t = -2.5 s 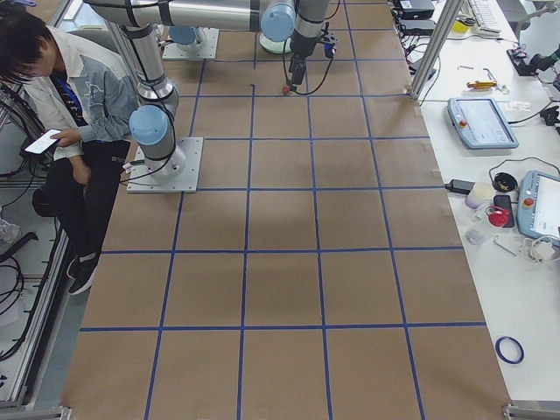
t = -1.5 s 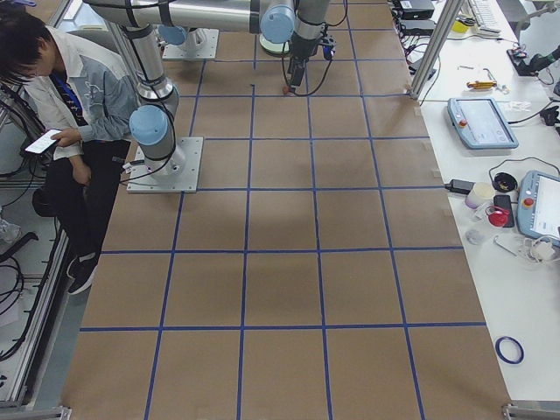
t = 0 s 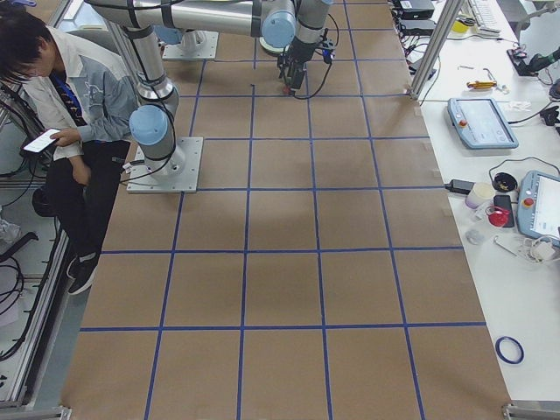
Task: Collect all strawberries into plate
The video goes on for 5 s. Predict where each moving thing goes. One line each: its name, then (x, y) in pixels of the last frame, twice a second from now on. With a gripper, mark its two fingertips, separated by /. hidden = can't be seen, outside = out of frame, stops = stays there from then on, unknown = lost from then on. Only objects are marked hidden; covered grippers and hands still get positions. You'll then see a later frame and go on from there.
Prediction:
robot's left gripper: (282, 76)/(293, 84) (286, 75)/(292, 79) (290, 50)/(295, 54) (284, 34)/(286, 39) (284, 27)/(289, 41) (292, 29)/(298, 43) (293, 49)/(299, 62) (292, 68)/(298, 79) (288, 78)/(293, 89) (286, 85)/(290, 95) (288, 89)/(289, 93)

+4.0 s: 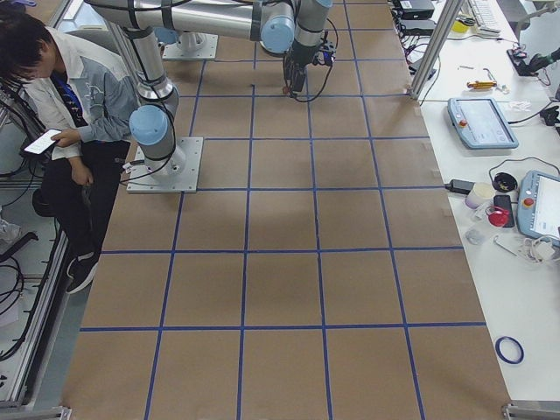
red strawberry: (286, 90) hidden hidden hidden hidden hidden hidden hidden hidden hidden (285, 37)
robot's left gripper: (288, 78)/(293, 89) (286, 85)/(290, 95) (288, 89)/(289, 93) (292, 81)/(294, 85) (296, 56)/(296, 60) (289, 41)/(288, 45) (290, 36)/(285, 46) (300, 25)/(298, 38) (306, 2)/(306, 15) outside outside
robot's right gripper: (292, 80)/(292, 97) (292, 80)/(292, 97) (292, 81)/(293, 97) (292, 81)/(293, 98) (292, 81)/(293, 98) (292, 81)/(293, 98) (292, 81)/(293, 97) (292, 80)/(293, 96) (297, 70)/(297, 87) (299, 56)/(300, 72) (298, 58)/(300, 74)

